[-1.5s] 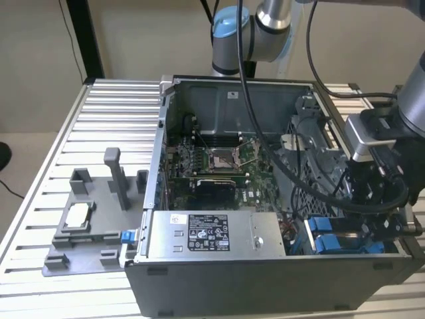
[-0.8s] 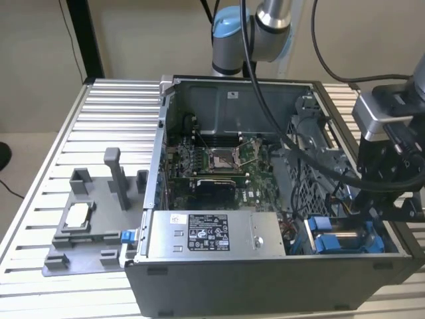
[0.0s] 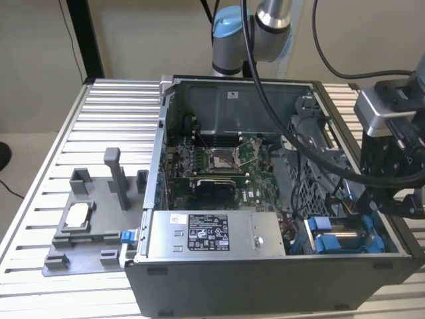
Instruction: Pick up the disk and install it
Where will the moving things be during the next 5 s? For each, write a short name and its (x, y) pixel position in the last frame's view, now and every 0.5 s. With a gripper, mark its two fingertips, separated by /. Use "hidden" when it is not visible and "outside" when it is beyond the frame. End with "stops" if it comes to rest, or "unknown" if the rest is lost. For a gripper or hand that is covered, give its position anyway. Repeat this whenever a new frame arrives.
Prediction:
black two-finger gripper: (356, 204)/(359, 209) (355, 207)/(357, 212) (353, 210)/(356, 215) (352, 213)/(355, 217) (351, 214)/(354, 219) (351, 214)/(354, 218) (351, 213)/(354, 218) (350, 214)/(352, 219) (351, 210)/(354, 215) (353, 206)/(356, 211) (355, 203)/(358, 207)

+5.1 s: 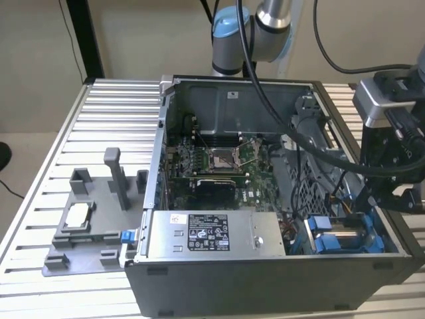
black two-finger gripper: (355, 202)/(358, 207) (356, 202)/(358, 206) (356, 201)/(359, 206) (356, 201)/(359, 205) (356, 200)/(359, 205) (359, 195)/(364, 208) (368, 190)/(378, 210) (375, 188)/(387, 212) (375, 190)/(387, 212) stops

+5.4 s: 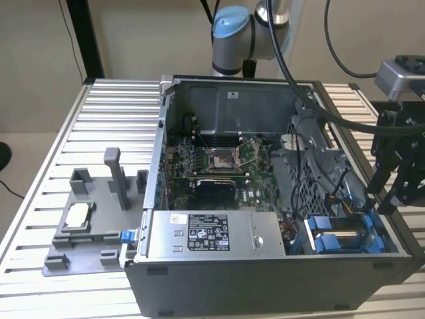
black two-finger gripper: (371, 190)/(382, 211) (369, 191)/(380, 212) (368, 192)/(377, 212) (365, 192)/(374, 212) (362, 193)/(371, 213) (361, 192)/(370, 213) (361, 192)/(370, 213) (362, 193)/(370, 212) (363, 197)/(368, 209) stops

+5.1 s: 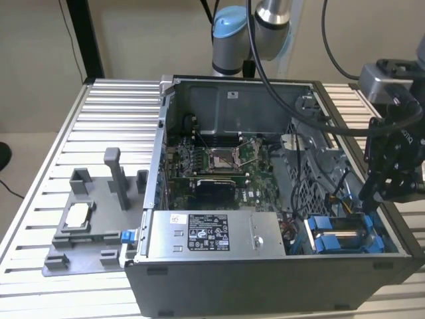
black SATA cable: (351, 187) (351, 188) (350, 189) (347, 189) (343, 188) (340, 188) (336, 188) (335, 189) (333, 189) stops
black two-finger gripper: (363, 199)/(367, 208) (363, 200)/(367, 208) (361, 200)/(365, 209) (355, 201)/(359, 209) (350, 201)/(353, 210) (344, 202)/(347, 210) (339, 202)/(341, 211) (337, 203)/(340, 211) (335, 203)/(338, 212) (332, 204)/(334, 213) (330, 205)/(332, 214)

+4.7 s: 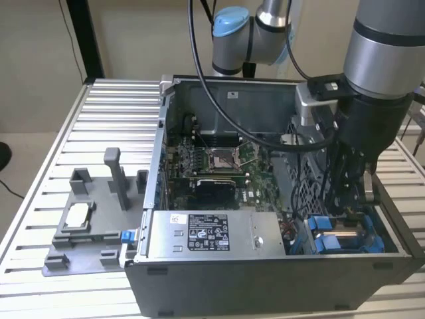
black two-finger gripper: (330, 205)/(333, 213) (330, 206)/(332, 214) (329, 206)/(332, 215) (329, 207)/(332, 216) (330, 209)/(332, 217) (330, 210)/(333, 218) (331, 211)/(334, 220) (333, 212)/(335, 221) stops

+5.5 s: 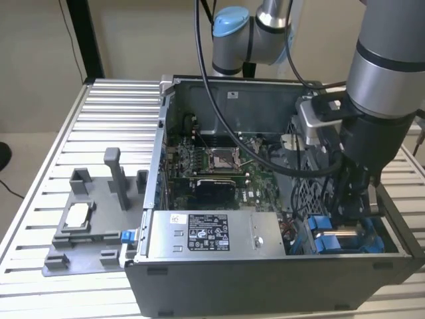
black two-finger gripper: (334, 215)/(337, 223) (335, 216)/(338, 224) (335, 216)/(338, 225) (336, 216)/(338, 225) (337, 214)/(340, 223) (342, 208)/(345, 217) (346, 207)/(349, 214) (349, 209)/(351, 216) (349, 212)/(352, 219) (347, 214)/(350, 221) (347, 215)/(349, 223)

